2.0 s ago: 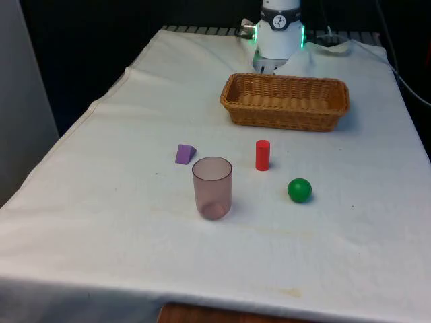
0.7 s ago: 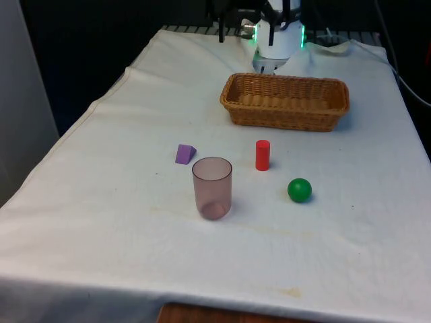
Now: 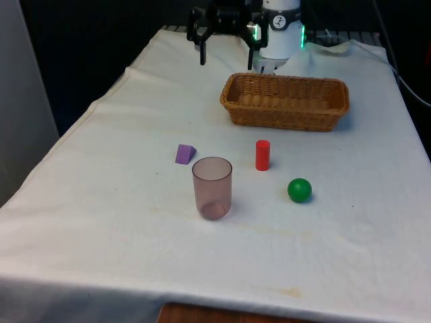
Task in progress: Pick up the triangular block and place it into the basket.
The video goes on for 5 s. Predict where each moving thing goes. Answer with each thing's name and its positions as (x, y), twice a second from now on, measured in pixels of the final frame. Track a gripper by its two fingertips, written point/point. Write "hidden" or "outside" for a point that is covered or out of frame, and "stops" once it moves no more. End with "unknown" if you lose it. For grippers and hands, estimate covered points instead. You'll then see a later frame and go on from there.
purple triangular block: (185, 154) (185, 154) (185, 154) (185, 154) (185, 154) (185, 154) (185, 154) (185, 154) (185, 154) (182, 154) (175, 149)
black robot gripper: (203, 65)/(250, 69) (189, 76)/(234, 82) (179, 83)/(225, 90) (176, 93)/(221, 99) (172, 106)/(217, 111) (171, 118)/(214, 124) (167, 129)/(210, 135) (163, 139)/(205, 144) (159, 143)/(201, 149) (161, 149)/(192, 154) (167, 150)/(183, 152)

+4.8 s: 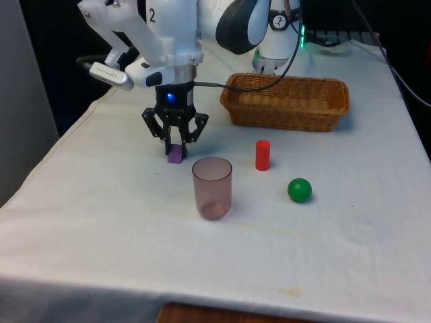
purple triangular block: (176, 153) (174, 142) (173, 122) (180, 100) (191, 77) (209, 59) (227, 59) (245, 64) (262, 73) (274, 89) (271, 100)
black robot gripper: (168, 154)/(184, 157) (166, 143)/(182, 146) (165, 124)/(182, 126) (172, 102)/(190, 103) (182, 79)/(200, 81) (201, 61)/(218, 62) (219, 61)/(236, 62) (237, 66)/(253, 67) (254, 75)/(270, 76) (266, 90)/(282, 92) (264, 101)/(288, 104)

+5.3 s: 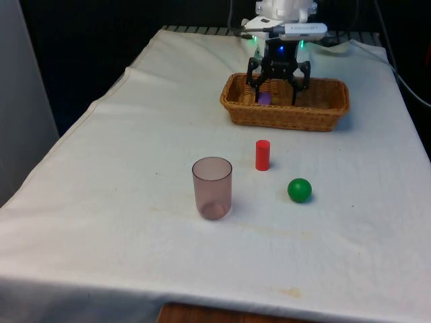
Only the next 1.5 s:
black robot gripper: (257, 102)/(294, 105) (257, 94)/(296, 97) (258, 85)/(298, 88) (258, 83)/(298, 85)

